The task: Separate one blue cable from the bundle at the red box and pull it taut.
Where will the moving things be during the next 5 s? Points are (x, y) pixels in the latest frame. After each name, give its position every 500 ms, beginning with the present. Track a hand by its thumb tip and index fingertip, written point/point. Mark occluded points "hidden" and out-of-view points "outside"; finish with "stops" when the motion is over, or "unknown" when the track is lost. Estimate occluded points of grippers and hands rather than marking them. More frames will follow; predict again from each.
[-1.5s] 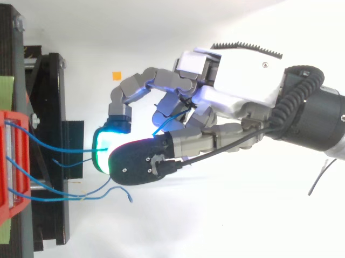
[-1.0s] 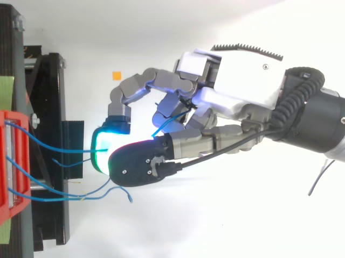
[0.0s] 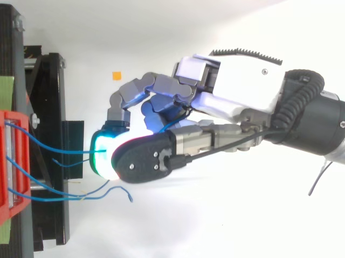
blue cable: (102, 151) (101, 148) (100, 144) (100, 149) (99, 148) (100, 140) (102, 129) (103, 131) (102, 141) (101, 145) (101, 139)
five-fingered robot hand: (113, 162)/(106, 176) (115, 176)/(107, 178) (118, 190)/(108, 180) (117, 179)/(107, 185) (116, 169)/(106, 180) (121, 158)/(107, 162) (126, 113)/(106, 121) (125, 118)/(103, 121) (116, 162)/(100, 156) (112, 178)/(99, 174) (111, 160)/(100, 161)

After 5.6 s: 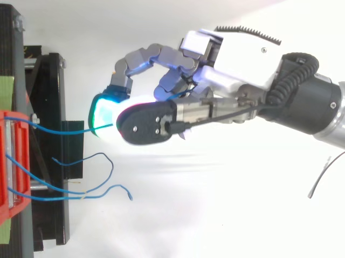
blue cable: (102, 126) (103, 120) (103, 124) (103, 141) (102, 150) (101, 155) (101, 161) (101, 161) (101, 161) (101, 160) (101, 154)
five-fingered robot hand: (118, 124)/(103, 137) (117, 113)/(107, 118) (119, 117)/(110, 119) (116, 142)/(108, 142) (115, 160)/(108, 156) (115, 174)/(109, 167) (116, 188)/(110, 178) (115, 188)/(111, 180) (113, 168)/(111, 181) (110, 173)/(110, 180) (116, 187)/(108, 179)

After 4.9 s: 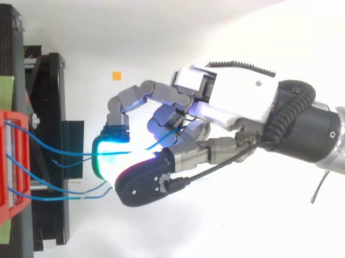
blue cable: (101, 154) (101, 153) (101, 153) (101, 154) (100, 152) (99, 149) (99, 147) (98, 146) (98, 143) (99, 138) (99, 141)
five-fingered robot hand: (117, 188)/(107, 180) (112, 184)/(111, 179) (109, 161)/(111, 179) (108, 165)/(112, 179) (111, 177)/(110, 178) (116, 190)/(108, 176) (118, 195)/(105, 175) (112, 170)/(103, 173) (108, 156)/(99, 162) (106, 140)/(100, 149) (105, 146)/(100, 153)

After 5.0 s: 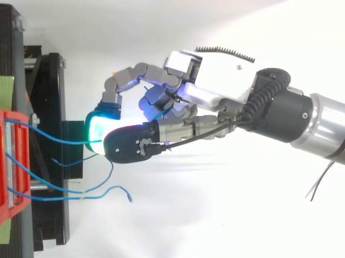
blue cable: (99, 141) (99, 158) (100, 171) (100, 178) (99, 176) (99, 176) (98, 166) (98, 161) (97, 158) (97, 156) (98, 148)
five-fingered robot hand: (105, 146)/(100, 153) (107, 168)/(99, 163) (114, 187)/(105, 172) (117, 195)/(108, 180) (115, 193)/(109, 184) (115, 200)/(111, 185) (111, 182)/(111, 186) (111, 183)/(111, 186) (111, 191)/(110, 186) (109, 178)/(109, 186) (106, 167)/(105, 171)

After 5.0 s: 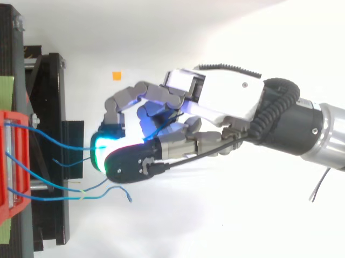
blue cable: (98, 148) (99, 118) (101, 125) (104, 129) (105, 140) (105, 152) (105, 155) (113, 155) (127, 154) (140, 153) (143, 154)
five-fingered robot hand: (106, 167)/(105, 171) (109, 137)/(105, 133) (121, 133)/(111, 137) (124, 136)/(113, 139) (124, 149)/(112, 150) (122, 166)/(111, 165) (123, 170)/(111, 169) (141, 171)/(128, 170) (172, 170)/(158, 170) (202, 168)/(188, 170) (209, 171)/(193, 171)

